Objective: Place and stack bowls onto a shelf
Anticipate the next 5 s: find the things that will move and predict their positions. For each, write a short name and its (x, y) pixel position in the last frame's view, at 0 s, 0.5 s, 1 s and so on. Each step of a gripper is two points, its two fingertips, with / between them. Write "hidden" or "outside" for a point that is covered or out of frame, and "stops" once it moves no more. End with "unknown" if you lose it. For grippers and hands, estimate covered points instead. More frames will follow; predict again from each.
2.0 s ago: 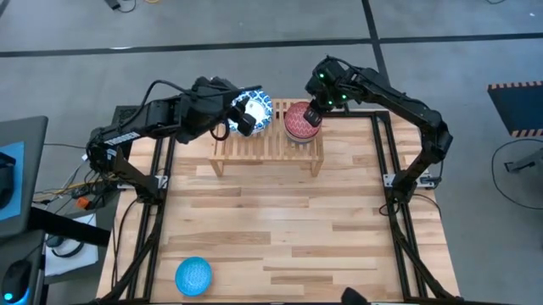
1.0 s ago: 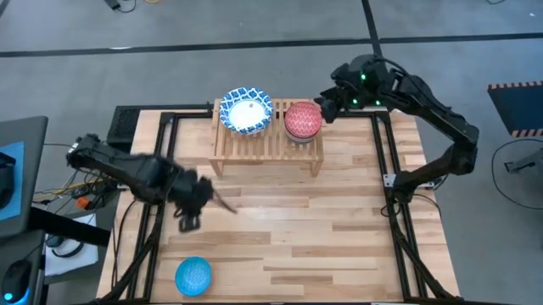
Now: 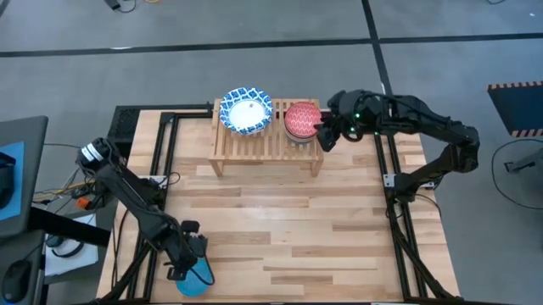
blue bowl with orange outside: (193, 276) (194, 258) (225, 185) (266, 122) (293, 112) (300, 116) stops
robot's left gripper: (195, 256)/(193, 262) (195, 245)/(195, 245) (220, 171)/(220, 171) (255, 103)/(255, 103) (289, 94)/(289, 94) (290, 101)/(290, 101) (289, 103)/(289, 104) (290, 103)/(290, 104) (291, 105)/(292, 106) (290, 103)/(294, 107) (282, 95)/(287, 100)
robot's right gripper: (314, 126)/(320, 120) (315, 132)/(321, 125) (303, 141)/(309, 134) (309, 142)/(316, 137) (324, 145)/(331, 142) (312, 114)/(319, 109) (310, 107)/(316, 103) (304, 106)/(309, 102) (309, 106)/(315, 101) (314, 104)/(320, 100) (301, 112)/(306, 108)

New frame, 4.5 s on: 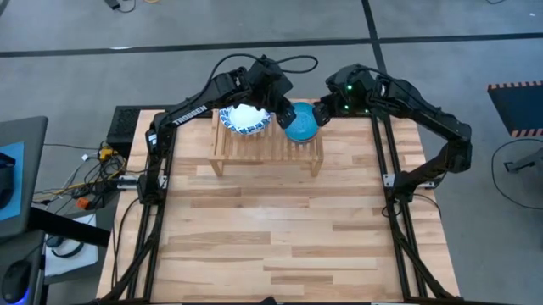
robot's left gripper: (290, 103)/(294, 107) (282, 95)/(287, 100) (280, 94)/(285, 99) (277, 96)/(281, 102) (280, 111)/(283, 118) (285, 109)/(288, 116) (286, 108)/(289, 115) (282, 92)/(286, 100) (265, 123)/(265, 123) (236, 169)/(236, 169) (227, 187)/(227, 187)
robot's right gripper: (314, 104)/(320, 100) (301, 112)/(306, 108) (308, 104)/(313, 100) (318, 105)/(323, 102) (319, 107)/(323, 103) (320, 117)/(324, 114) (319, 118)/(323, 115) (327, 107)/(332, 104) (326, 138)/(326, 138) (329, 167)/(329, 165) (342, 170)/(342, 170)

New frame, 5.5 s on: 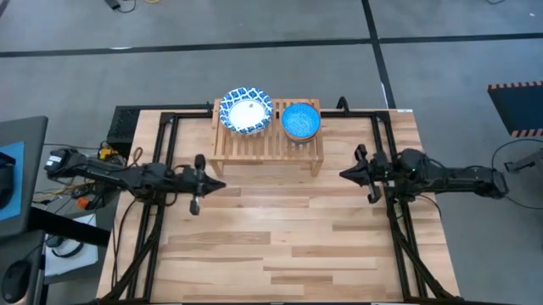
robot's left gripper: (227, 186)/(227, 186) (212, 179)/(212, 179) (212, 178)/(212, 178) (214, 187)/(214, 187) stops

